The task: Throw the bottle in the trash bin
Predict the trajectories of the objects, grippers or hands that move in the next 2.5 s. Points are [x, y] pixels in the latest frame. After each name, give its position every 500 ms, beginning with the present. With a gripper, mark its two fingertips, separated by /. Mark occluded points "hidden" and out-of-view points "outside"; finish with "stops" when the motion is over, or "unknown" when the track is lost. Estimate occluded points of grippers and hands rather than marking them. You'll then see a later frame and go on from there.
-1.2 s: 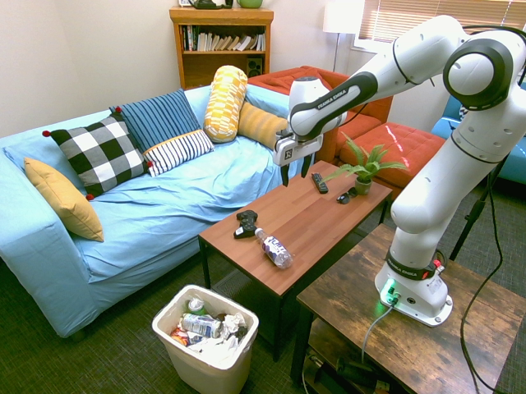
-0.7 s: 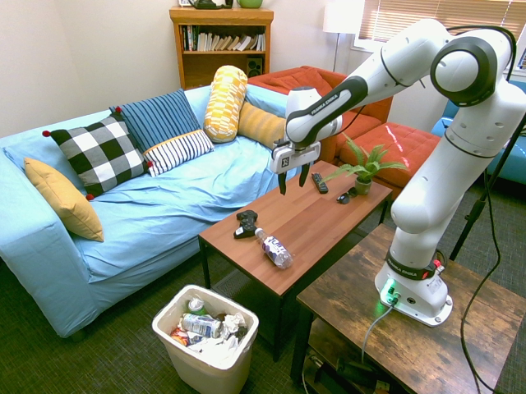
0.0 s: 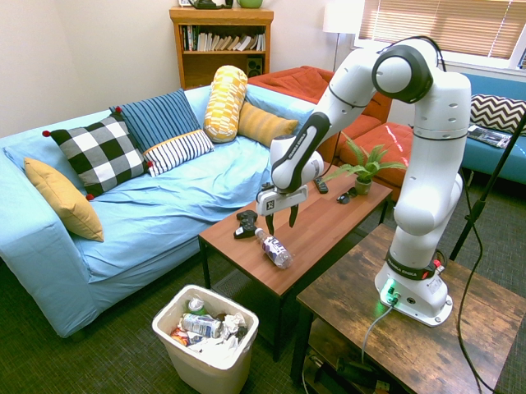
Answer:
clear plastic water bottle: [275, 250] [275, 250] [276, 249] [277, 248] [258, 234] [227, 267]
robot gripper: [272, 235]/[291, 227] [266, 251]/[284, 242] [267, 252]/[282, 243] [268, 251]/[281, 244] [249, 239]/[260, 230] [217, 272]/[228, 262]

